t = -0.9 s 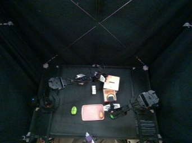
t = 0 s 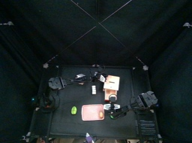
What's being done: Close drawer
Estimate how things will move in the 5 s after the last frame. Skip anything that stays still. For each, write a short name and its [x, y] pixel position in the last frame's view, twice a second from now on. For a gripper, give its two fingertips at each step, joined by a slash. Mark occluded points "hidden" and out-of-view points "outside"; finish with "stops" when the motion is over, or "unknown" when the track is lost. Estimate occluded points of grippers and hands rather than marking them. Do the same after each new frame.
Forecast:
wooden drawer with red front: [111, 95] [111, 93] [110, 91] [110, 89] [110, 88] [110, 87] stops
robot's right gripper: [108, 102]/[111, 102] [106, 100]/[110, 100] [106, 96]/[110, 97] [106, 94]/[110, 95] [106, 93]/[110, 94] [107, 91]/[110, 92] [107, 90]/[110, 91] [107, 90]/[110, 91] [106, 90]/[110, 91] [107, 90]/[110, 91] [105, 90]/[110, 91]

